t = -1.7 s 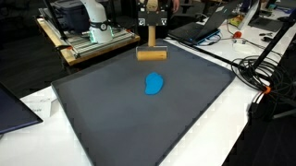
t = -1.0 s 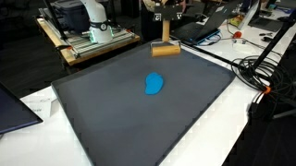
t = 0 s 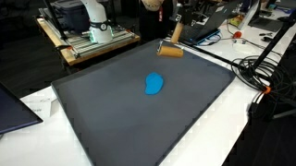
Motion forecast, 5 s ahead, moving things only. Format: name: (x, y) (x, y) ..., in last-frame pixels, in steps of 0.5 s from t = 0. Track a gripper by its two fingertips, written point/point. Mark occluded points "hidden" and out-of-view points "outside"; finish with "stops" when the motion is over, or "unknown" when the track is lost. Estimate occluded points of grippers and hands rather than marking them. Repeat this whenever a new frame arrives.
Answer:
wooden hand roller: (173, 44) (180, 55) (182, 57) (180, 61) (180, 64) (182, 67) (183, 71) (182, 71) (177, 68) (173, 65) (172, 65)
gripper: (179, 17)/(187, 21) (189, 32)/(195, 36) (193, 34)/(197, 38) (189, 42)/(192, 45) (191, 48)/(191, 52) (191, 51)/(190, 55) (194, 52)/(194, 55) (187, 50)/(189, 52) (179, 44)/(184, 44) (172, 43)/(177, 40) (171, 45)/(176, 42)

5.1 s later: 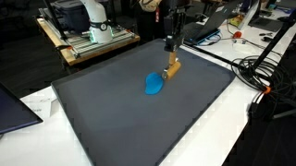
wooden hand roller: (172, 65) (170, 66) (168, 67) (167, 67) (170, 68) (173, 68) (173, 69) (171, 69) (167, 67) (164, 67) (162, 72)
gripper: (171, 45)/(176, 42) (170, 47)/(174, 44) (171, 48)/(173, 46) (173, 47)/(174, 47) (177, 48)/(177, 49) (179, 48)/(179, 49) (179, 50)/(180, 49) (170, 52)/(173, 47) (160, 51)/(164, 45) (155, 54)/(160, 46) (152, 66)/(157, 56)

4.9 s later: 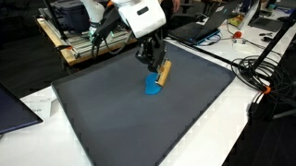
wooden hand roller: (162, 71) (161, 76) (159, 80) (158, 82) (157, 83) (158, 84) (155, 85) (160, 83) (168, 82) (168, 77) (165, 71)
gripper: (152, 64)/(157, 55) (149, 74)/(153, 63) (148, 80)/(153, 69) (148, 81)/(153, 70) (143, 86)/(148, 75) (143, 89)/(147, 78) (140, 92)/(144, 81) (145, 89)/(149, 78) (156, 85)/(161, 73) (163, 74)/(168, 65) (166, 61)/(169, 54)

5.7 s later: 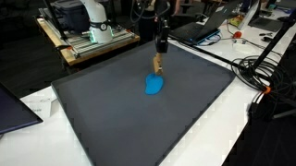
wooden hand roller: (158, 62) (156, 62) (157, 64) (158, 68) (162, 70) (166, 71) (167, 70) (165, 68) (164, 66) (161, 67) (158, 68)
gripper: (161, 47)/(160, 42) (159, 47)/(158, 42) (160, 50)/(158, 46) (161, 55)/(159, 50) (165, 58)/(162, 53) (169, 61)/(166, 55) (175, 59)/(171, 54) (176, 55)/(172, 50) (168, 53)/(166, 48) (163, 52)/(161, 47) (159, 54)/(158, 49)

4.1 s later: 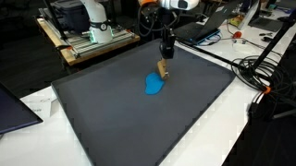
wooden hand roller: (163, 66) (160, 67) (157, 68) (157, 70) (158, 70) (159, 71) (160, 71) (161, 71) (163, 71) (169, 72) (175, 72)
gripper: (167, 53)/(164, 48) (162, 52)/(160, 47) (159, 55)/(157, 50) (161, 57)/(159, 52) (162, 59)/(160, 53) (164, 59)/(162, 54) (166, 60)/(164, 54) (167, 60)/(165, 54) (170, 61)/(167, 55) (176, 61)/(173, 55) (182, 60)/(178, 55)

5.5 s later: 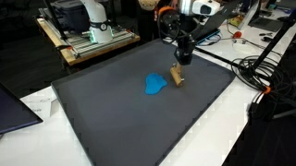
wooden hand roller: (178, 72) (177, 67) (175, 68) (173, 69) (171, 70) (171, 73) (170, 77) (170, 78) (170, 78) (170, 77) (170, 72)
gripper: (183, 59)/(180, 54) (180, 53)/(177, 48) (174, 49)/(172, 45) (170, 51)/(169, 47) (166, 56)/(165, 51) (165, 61)/(164, 56) (162, 66)/(161, 61) (161, 67)/(160, 62) (160, 69)/(159, 64) (157, 70)/(156, 65) (156, 67)/(154, 62)

